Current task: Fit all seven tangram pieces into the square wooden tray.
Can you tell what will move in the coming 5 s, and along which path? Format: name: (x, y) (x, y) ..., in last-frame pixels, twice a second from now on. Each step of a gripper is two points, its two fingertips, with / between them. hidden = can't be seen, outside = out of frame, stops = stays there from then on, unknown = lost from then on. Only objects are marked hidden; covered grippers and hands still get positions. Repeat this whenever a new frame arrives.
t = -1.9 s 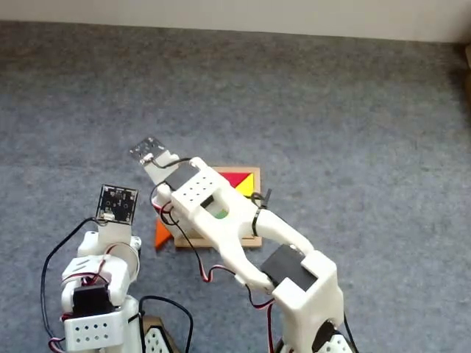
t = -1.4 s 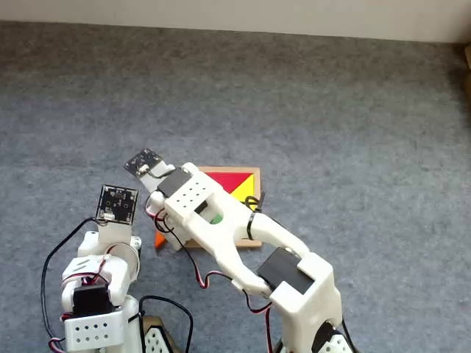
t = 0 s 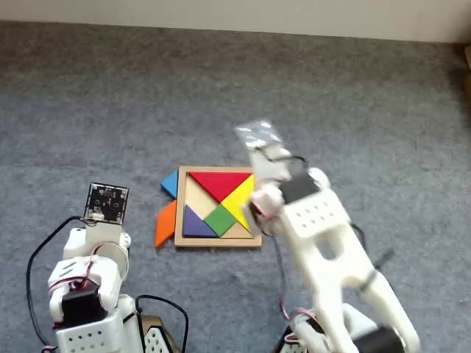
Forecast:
orange parallelogram piece: (166, 224) (166, 224) (166, 224) (158, 217) (148, 210) (148, 210) (148, 210) (148, 210) (145, 212) (140, 215) (140, 215)
left gripper: (105, 252)/(114, 254) (105, 246)/(124, 249) (129, 228)/(162, 232) (132, 212)/(166, 217) (128, 199)/(161, 202) (132, 199)/(165, 202) (132, 200)/(165, 203) (146, 198)/(177, 204) (143, 199)/(173, 203) (136, 201)/(165, 210) (133, 204)/(159, 220)
right gripper: (277, 224)/(252, 233) (316, 246)/(289, 249) (326, 257)/(302, 258) (326, 261)/(304, 261) stops

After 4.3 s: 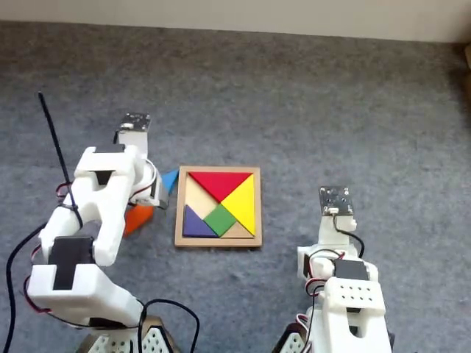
orange parallelogram piece: (140, 215) (140, 215) (142, 218) (149, 212) (189, 187) (194, 183) (195, 188) (194, 194) stops
left gripper: (138, 201)/(167, 205) (133, 201)/(161, 216) (134, 210)/(156, 224) (141, 210)/(159, 221) (183, 187)/(204, 194) (186, 185)/(208, 191) (186, 189)/(209, 195) (187, 181)/(217, 187) (177, 179)/(205, 186) (165, 179)/(188, 189) (155, 177)/(175, 189)

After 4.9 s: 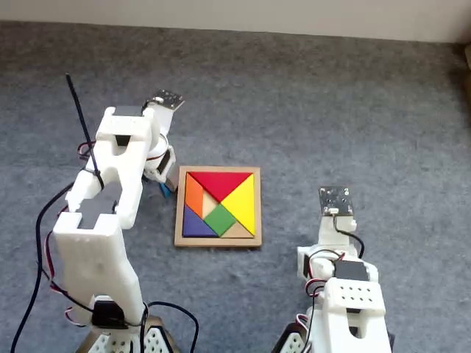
small blue triangle piece: (166, 183) (163, 180) (161, 177) (160, 177) (160, 178) (160, 178) (155, 179) (151, 179) (152, 179) (165, 175) (190, 182)
left gripper: (155, 179)/(174, 190) (156, 170)/(176, 183) (157, 162)/(178, 176) (156, 166)/(179, 182) (155, 168)/(180, 185) (154, 166)/(179, 181) (149, 168)/(170, 182) (144, 172)/(161, 185) (145, 172)/(162, 185) (160, 167)/(175, 181) (189, 173)/(198, 190)

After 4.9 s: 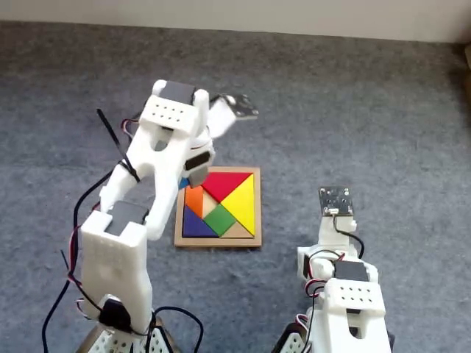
small blue triangle piece: (188, 178) (198, 197) (204, 209) (204, 209) (204, 209) (204, 208) (205, 208) stops
left gripper: (187, 169)/(197, 186) (199, 186)/(203, 204) (201, 190)/(203, 208) (181, 192)/(191, 207) (175, 203)/(187, 215) (176, 199)/(189, 209) (180, 193)/(192, 201) (185, 196)/(197, 204) (187, 210)/(199, 218) (189, 207)/(201, 216) (193, 195)/(205, 204)

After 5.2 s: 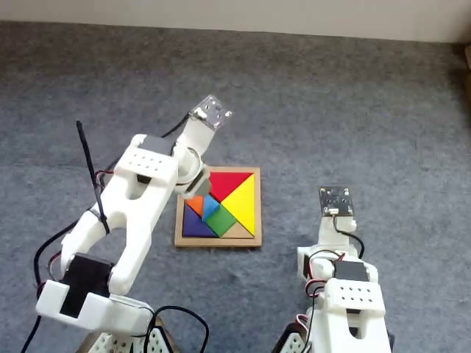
left gripper: (195, 188)/(207, 196) (204, 206)/(216, 214) (202, 199)/(214, 207) (202, 200)/(213, 208) (195, 208)/(207, 216) (172, 212)/(183, 219) (149, 216)/(159, 222) (135, 223)/(145, 228) (134, 233)/(144, 238) (134, 244)/(143, 248) (134, 252)/(142, 256)
right gripper: (325, 263)/(304, 263) (325, 263)/(304, 263) (325, 263)/(304, 263) (325, 263)/(304, 263) (325, 263)/(304, 263) (325, 263)/(304, 263) (325, 263)/(304, 263) (326, 265)/(305, 265) (326, 270)/(306, 271) (327, 275)/(308, 276) (327, 281)/(309, 281)

